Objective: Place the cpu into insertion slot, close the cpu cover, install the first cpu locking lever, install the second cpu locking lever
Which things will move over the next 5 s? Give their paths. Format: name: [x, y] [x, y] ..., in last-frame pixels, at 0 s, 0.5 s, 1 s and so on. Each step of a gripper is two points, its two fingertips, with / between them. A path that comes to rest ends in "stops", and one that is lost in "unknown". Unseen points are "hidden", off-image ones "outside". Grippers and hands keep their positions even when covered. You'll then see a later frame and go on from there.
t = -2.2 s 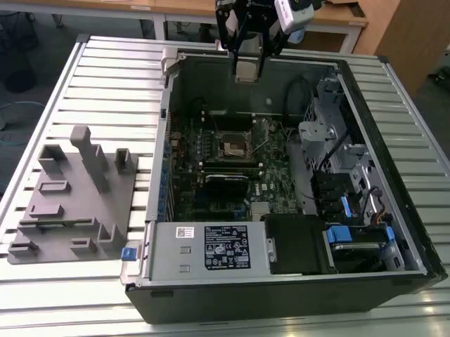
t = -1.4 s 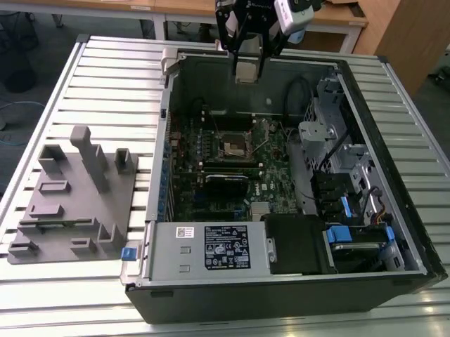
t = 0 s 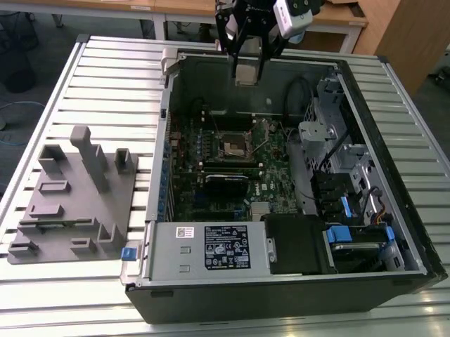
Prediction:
silver square CPU: [246, 75] [246, 76] [245, 78] [245, 78] [245, 78] [245, 79] [245, 79] [245, 80] [245, 81] stops
black robot gripper: [233, 79]/[259, 81] [233, 81]/[258, 82] [233, 82]/[258, 83] [233, 82]/[258, 84] [233, 83]/[258, 84] [233, 83]/[258, 84] [233, 83]/[258, 85] [233, 84]/[258, 86] [233, 85]/[258, 87] stops

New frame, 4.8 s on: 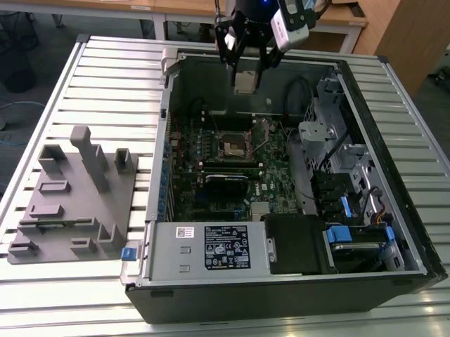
silver square CPU: [245, 83] [244, 87] [244, 89] [244, 91] [244, 92] [244, 94] [243, 95] [243, 96] [243, 97] [243, 100] [242, 102]
black robot gripper: [233, 87]/[257, 88] [232, 91]/[257, 92] [232, 93]/[256, 94] [232, 95]/[256, 96] [232, 96]/[256, 97] [232, 97]/[256, 99] [231, 98]/[255, 100] [231, 99]/[255, 100] [231, 101]/[255, 102] [231, 103]/[255, 105] [231, 104]/[254, 106]

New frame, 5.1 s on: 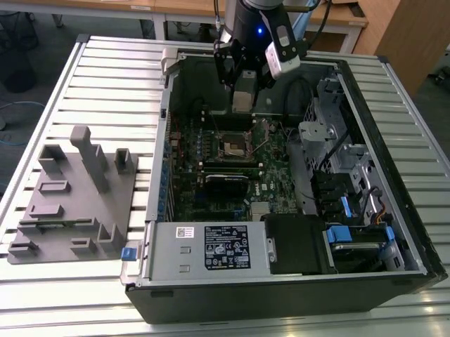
silver square CPU: [242, 102] [242, 102] [242, 103] [242, 104] [241, 106] [241, 107] [241, 108] [241, 110] [241, 111] stops
black robot gripper: [231, 105]/[254, 107] [231, 105]/[254, 107] [231, 106]/[254, 107] [231, 107]/[254, 108] [230, 109]/[253, 110] [230, 110]/[253, 111] [230, 111]/[252, 112] [230, 112]/[252, 114] [229, 114]/[252, 115] stops

